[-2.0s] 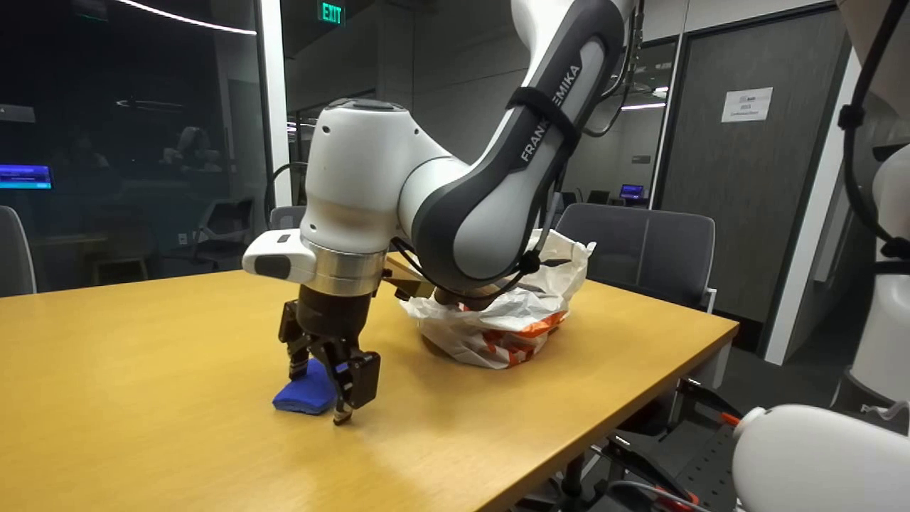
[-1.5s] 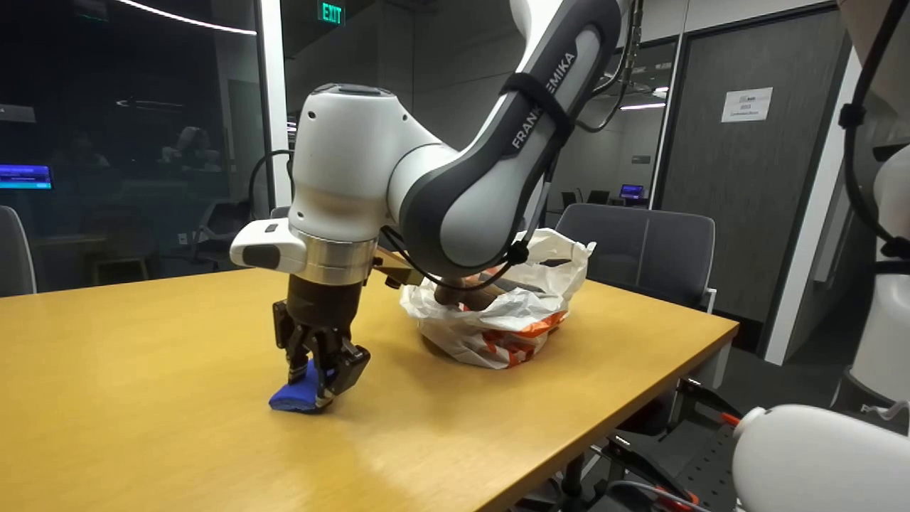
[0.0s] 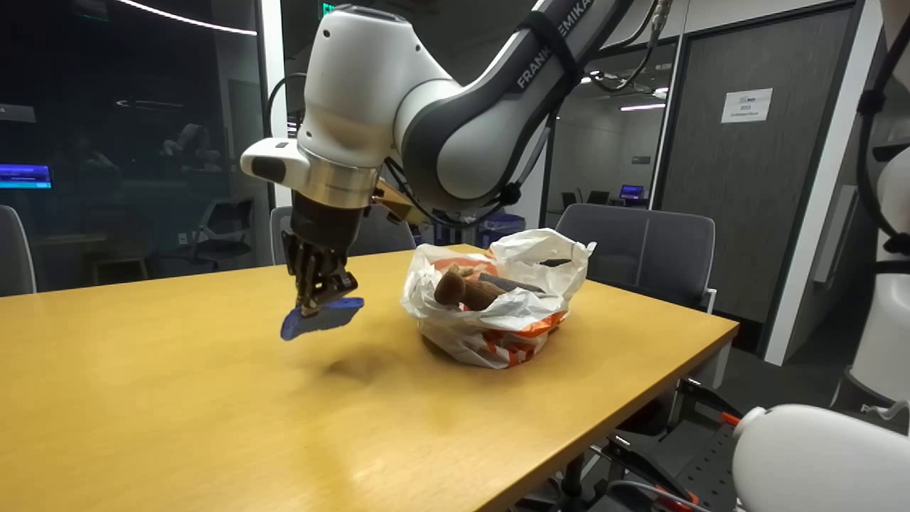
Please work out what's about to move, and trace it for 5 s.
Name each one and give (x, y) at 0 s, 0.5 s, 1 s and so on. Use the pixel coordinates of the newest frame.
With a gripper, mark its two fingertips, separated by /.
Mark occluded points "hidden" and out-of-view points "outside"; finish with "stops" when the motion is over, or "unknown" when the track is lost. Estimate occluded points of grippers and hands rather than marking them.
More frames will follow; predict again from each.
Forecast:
blue sponge: (321, 317) (373, 236) (437, 204) (490, 248) (499, 272) (499, 276) stops
gripper: (302, 307)/(306, 311) (326, 188)/(328, 193) (419, 190)/(420, 195) (473, 240)/(473, 244) (474, 259)/(474, 262) (477, 253)/(473, 270) (473, 219)/(460, 244) (469, 253)/(456, 260) (490, 291)/(486, 298) (466, 320)/(463, 340) (469, 307)/(472, 337)

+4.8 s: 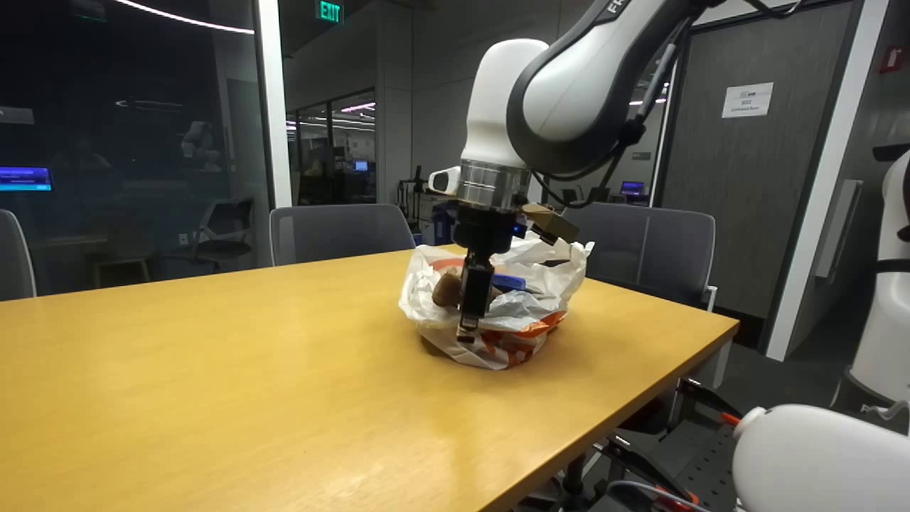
white and red plastic bag: (495, 303) (495, 302) (496, 302) (493, 300) (492, 300) (486, 295) (483, 278) (481, 273) (478, 288) stops
brown plush toy: (468, 293) (468, 294) (468, 294) (464, 295) (461, 293) (454, 292) hidden hidden hidden (464, 249) (459, 255)
gripper: (465, 314)/(465, 341) (475, 302)/(480, 336) (469, 320)/(474, 343) (464, 324)/(464, 326) (464, 320)/(464, 321) (436, 312)/(435, 312) (433, 201)/(432, 202) (460, 196)/(460, 196) (457, 252)/(457, 253) (461, 249)/(459, 258) (482, 186)/(480, 205)

